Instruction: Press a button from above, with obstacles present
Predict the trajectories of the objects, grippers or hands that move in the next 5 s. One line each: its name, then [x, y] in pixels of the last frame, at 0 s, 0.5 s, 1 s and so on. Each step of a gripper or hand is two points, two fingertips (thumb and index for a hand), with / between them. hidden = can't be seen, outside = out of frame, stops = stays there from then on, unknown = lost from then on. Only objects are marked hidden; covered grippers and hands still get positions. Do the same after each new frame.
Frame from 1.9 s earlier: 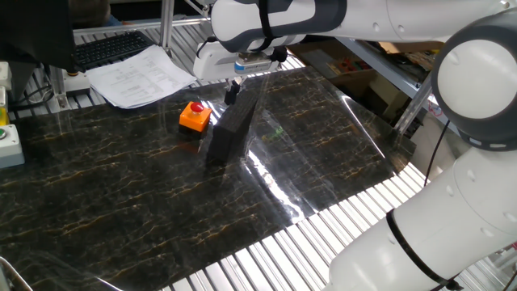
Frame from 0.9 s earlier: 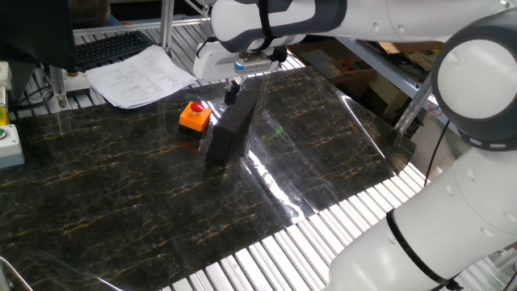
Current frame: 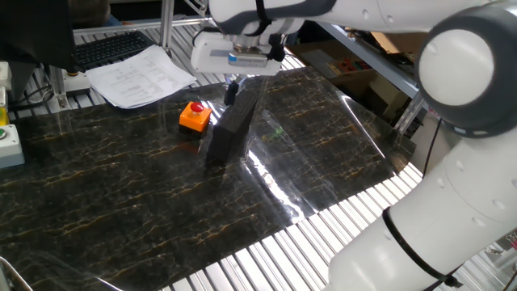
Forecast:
gripper: [229, 104]/[229, 104] [224, 98]/[224, 98] [217, 88]/[217, 88] [213, 79]/[213, 79] [213, 79]/[213, 79] [213, 79]/[213, 79] [213, 79]/[213, 79] [212, 80]/[212, 80] [205, 85]/[205, 85] [201, 89]/[201, 89] [200, 94]/[200, 94]

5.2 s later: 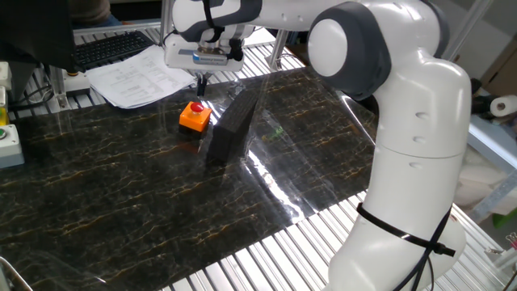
gripper: [200, 95]/[200, 95] [200, 97]/[200, 97] [198, 98]/[198, 98] [198, 100]/[198, 100] [199, 100]/[199, 100] [199, 100]/[199, 100] [198, 101]/[198, 101] [198, 102]/[198, 102] [197, 104]/[197, 104] stops

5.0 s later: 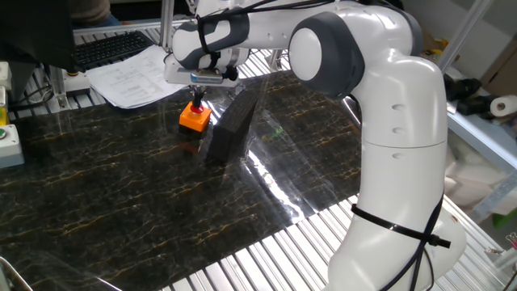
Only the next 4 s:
white and yellow control box with green buttons: [3, 123] [3, 123] [3, 123] [3, 123] [3, 123] [3, 123] [3, 123] [6, 134] [14, 155]
human hand on the left: outside outside outside outside outside outside outside [5, 78]/[15, 88] [9, 97]/[21, 108]
gripper: [196, 105]/[196, 105] [195, 105]/[195, 105] [197, 103]/[197, 103] [198, 103]/[198, 103] [199, 97]/[199, 97] [199, 97]/[199, 97] [199, 97]/[199, 97] [199, 97]/[199, 97] [205, 92]/[205, 92]

